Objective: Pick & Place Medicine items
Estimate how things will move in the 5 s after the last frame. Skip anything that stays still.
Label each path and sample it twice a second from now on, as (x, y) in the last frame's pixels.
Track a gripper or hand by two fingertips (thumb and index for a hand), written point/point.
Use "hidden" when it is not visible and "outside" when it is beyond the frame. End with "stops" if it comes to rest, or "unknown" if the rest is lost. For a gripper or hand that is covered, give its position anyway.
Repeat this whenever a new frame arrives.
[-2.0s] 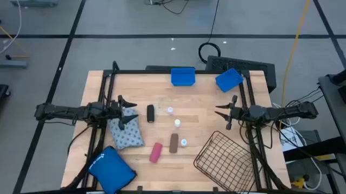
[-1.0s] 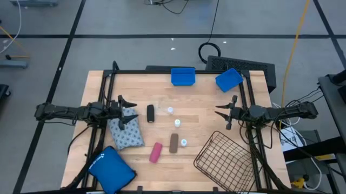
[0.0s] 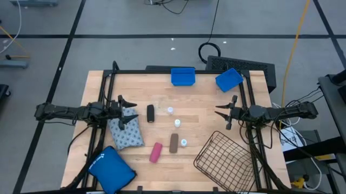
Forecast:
robot's left gripper: (138, 106)/(139, 115) (138, 106)/(139, 115) (138, 106)/(139, 115) (138, 106)/(139, 115) (138, 106)/(139, 115) (138, 106)/(139, 115) (138, 106)/(139, 115) (138, 105)/(138, 115) (136, 99)/(136, 107) (141, 104)/(146, 109) (151, 111)/(158, 114)

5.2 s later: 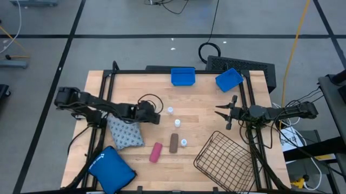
black bandage roll: hidden hidden (151, 113) (151, 113) hidden hidden (151, 113) (151, 112) (154, 106) (164, 89) (175, 71)
robot's left gripper: (151, 115)/(158, 117) (146, 117)/(154, 119) (142, 115)/(150, 116) (144, 111)/(147, 119) (153, 107)/(152, 116) (148, 106)/(148, 115) (140, 109)/(142, 118) (142, 112)/(143, 116) (149, 109)/(150, 112) (168, 99)/(170, 103) (173, 75)/(175, 78)

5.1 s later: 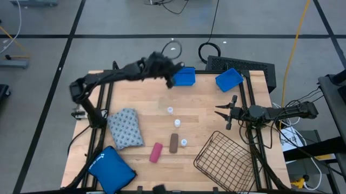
black bandage roll: (177, 68) (181, 71) (183, 72) (182, 76) (181, 78) stops
robot's left gripper: (175, 69)/(176, 72) (180, 69)/(181, 72) (179, 71)/(180, 74) (178, 70)/(179, 76) (178, 64)/(180, 71) (172, 73)/(175, 81) (161, 118)/(164, 126) (156, 148)/(163, 153) (153, 150)/(160, 154) (152, 150)/(158, 154) (155, 153)/(162, 156)

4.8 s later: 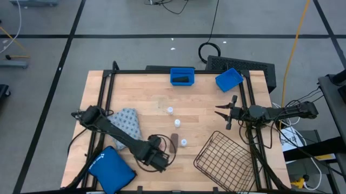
pink bandage roll: (156, 153) (156, 153) (156, 150) (157, 150) (156, 150) hidden (163, 123) (167, 80) (170, 57) (179, 64) (182, 68)
human hand: outside outside outside outside outside outside outside outside (151, 193)/(150, 185) (160, 183)/(164, 171) (165, 182)/(168, 173)
robot's left gripper: (151, 149)/(157, 152) (157, 153)/(164, 156) (151, 145)/(158, 148) (154, 150)/(161, 151) (151, 149)/(158, 150) (152, 150)/(155, 151) (159, 128)/(162, 130) (166, 82)/(168, 85) (169, 57)/(170, 60) (176, 62)/(177, 65) (181, 67)/(181, 70)

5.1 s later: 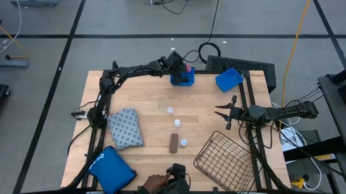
gray patterned fabric pouch: (125, 129) (125, 129) (125, 129) (125, 129) (125, 129) (125, 129) (127, 128) (130, 127) (132, 126) (142, 122) (144, 121)
human hand: (165, 182)/(169, 173) (165, 182)/(169, 172) (164, 183)/(168, 169) (159, 188)/(162, 174) outside outside outside outside outside outside outside
robot's left gripper: (182, 67)/(182, 71) (181, 70)/(182, 73) (181, 68)/(181, 74) (176, 61)/(178, 69) (157, 68)/(161, 75) (131, 102)/(138, 106) (121, 130)/(129, 130) (115, 136)/(123, 135) (127, 134)/(134, 134) (136, 127)/(143, 129) (124, 120)/(130, 120)

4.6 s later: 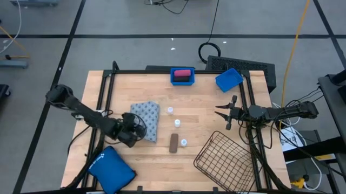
gray patterned fabric pouch: (144, 121) (144, 121) (148, 120) (149, 120) (151, 119) (153, 119) (154, 119) stops
robot's left gripper: (137, 124)/(143, 126) (125, 123)/(132, 122) (134, 126)/(138, 124) (138, 122)/(142, 121) (142, 121)/(145, 120) (142, 118)/(146, 118) (143, 119)/(147, 121) (145, 121)/(148, 123) (142, 121)/(145, 123) (147, 117)/(149, 123) (155, 112)/(157, 121)

